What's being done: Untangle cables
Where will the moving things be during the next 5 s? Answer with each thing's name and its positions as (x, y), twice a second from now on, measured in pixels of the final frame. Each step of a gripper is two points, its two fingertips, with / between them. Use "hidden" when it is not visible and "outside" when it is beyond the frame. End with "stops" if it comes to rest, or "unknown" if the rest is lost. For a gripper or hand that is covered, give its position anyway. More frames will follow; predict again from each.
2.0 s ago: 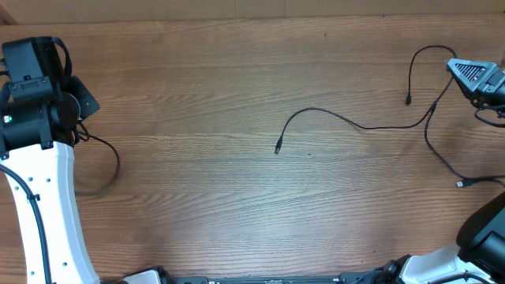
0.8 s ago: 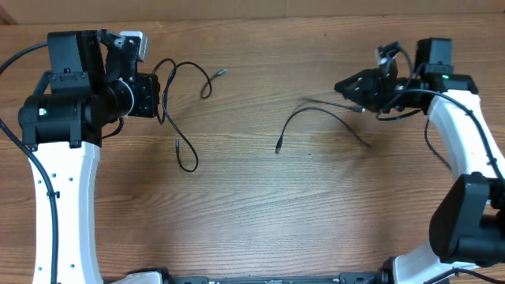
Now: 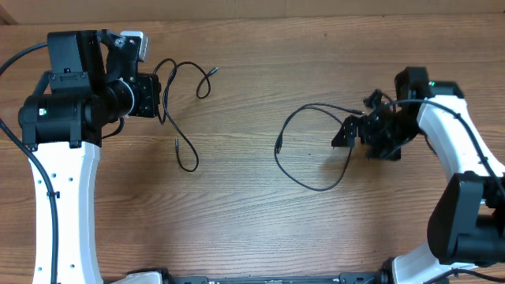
black USB cable: (327, 130) (327, 130) (324, 129) (318, 123) (315, 114) (307, 104) (283, 93) (294, 89) (377, 112) (410, 130) (418, 132)
robot's right gripper: (335, 147)/(365, 157) (322, 170)/(346, 192) (316, 154)/(329, 179) (328, 150)/(336, 160) (333, 157)/(333, 157) (321, 87)/(321, 87) (270, 75)/(270, 75) (302, 55)/(302, 55) (429, 48)/(429, 48) (409, 64)/(409, 64) (419, 66)/(419, 66)

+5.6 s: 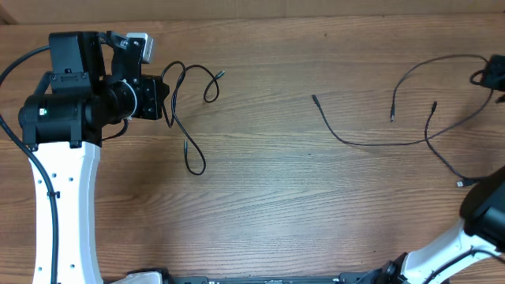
black USB cable: (428, 136) (426, 147) (430, 158) stops
curly black cable: (178, 108) (197, 112) (208, 114) (208, 114) (214, 119) (225, 128) (238, 137) (239, 137) (220, 125) (235, 114) (247, 95)
robot's left gripper: (168, 89)/(168, 89) (189, 95)/(189, 95) (195, 96)/(196, 96) (198, 97)/(198, 97) (200, 101)/(200, 101) (220, 107)/(220, 107) (241, 125)/(241, 125) (216, 108)/(216, 108) (203, 85)/(203, 85) (241, 90)/(241, 90) (228, 73)/(228, 73)
robot's right gripper: (493, 73)/(493, 73) outside (499, 90)/outside (359, 67)/(377, 83) (248, 117)/(265, 112) (219, 95)/(238, 93) (240, 83)/(272, 89) (242, 87)/(267, 89) (209, 90)/(222, 85) (208, 78)/(230, 74) (257, 62)/(281, 69)

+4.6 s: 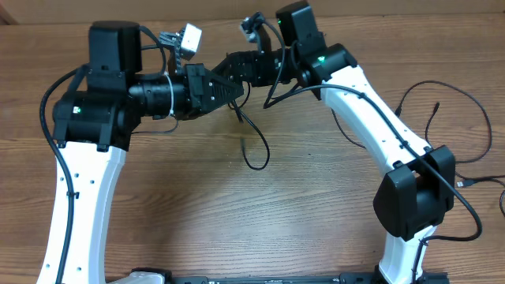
curly black cable: (240, 112) (249, 91) (238, 93) (213, 109) (199, 123) (199, 132) (201, 133) (204, 132) (225, 115) (282, 77) (333, 57)
robot's left gripper: (242, 90)/(242, 90) (223, 69)/(223, 69) (205, 59)/(205, 59) (200, 59)/(200, 59) (203, 76)/(203, 76) (204, 81)/(204, 81) (216, 78)/(216, 78) (225, 76)/(225, 76) (207, 71)/(215, 65) (206, 86)/(225, 83) (227, 129)/(250, 142)
robot's right gripper: (214, 76)/(237, 73) (268, 61)/(292, 69) (297, 64)/(326, 75) (279, 68)/(298, 74) (239, 98)/(237, 83) (231, 107)/(221, 91) (226, 107)/(218, 97) (218, 105)/(218, 104) (232, 83)/(232, 83) (324, 6)/(324, 6) (427, 8)/(427, 8)

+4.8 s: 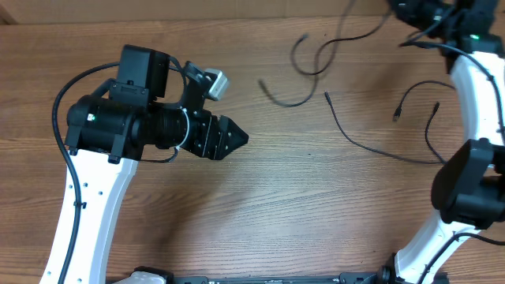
curly black cable: (325, 57) (345, 58) (365, 60) (371, 60) stops
robot's left gripper: (224, 129)/(246, 136) (223, 126)/(255, 144) (221, 126)/(253, 144) (192, 117)/(233, 126) (182, 114)/(226, 120) (182, 114)/(225, 120) (181, 114)/(225, 120) (169, 108)/(216, 115) (153, 98)/(204, 107) (148, 126)/(195, 133) (133, 154)/(177, 154)
robot's right gripper: outside (423, 39)/(434, 54) (466, 39)/(477, 62) (407, 69)/(444, 79) (357, 112)/(403, 115) stops

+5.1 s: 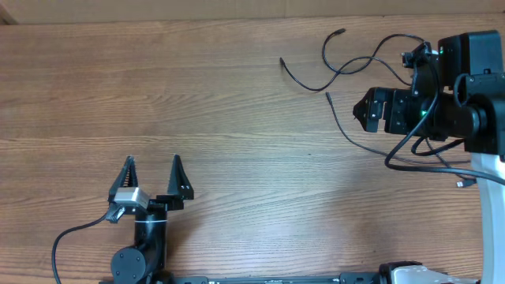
robot's left gripper: (133, 157)/(176, 156) (139, 168)/(180, 164) (141, 166)/(184, 166) (142, 167)/(184, 165) (132, 166)/(165, 156) (145, 166)/(186, 166) stops
robot's right gripper: (358, 113)/(404, 116) (358, 113)/(404, 116) (358, 113)/(404, 116) (358, 113)/(404, 116) (358, 113)/(404, 116) (358, 113)/(404, 116) (358, 113)/(404, 116) (358, 113)/(404, 116) (369, 85)/(418, 84) (368, 103)/(417, 90) (352, 151)/(393, 138)

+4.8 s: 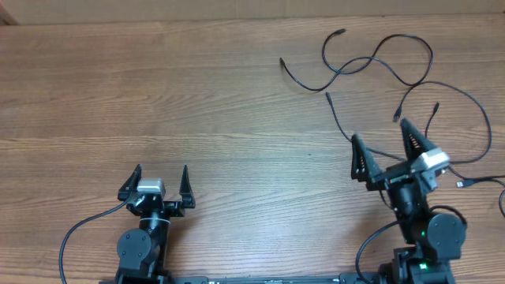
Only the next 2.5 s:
robot's right gripper: (358, 135)/(401, 121) (348, 156)/(386, 146) (356, 161)/(396, 157) (363, 159)/(403, 158) stops

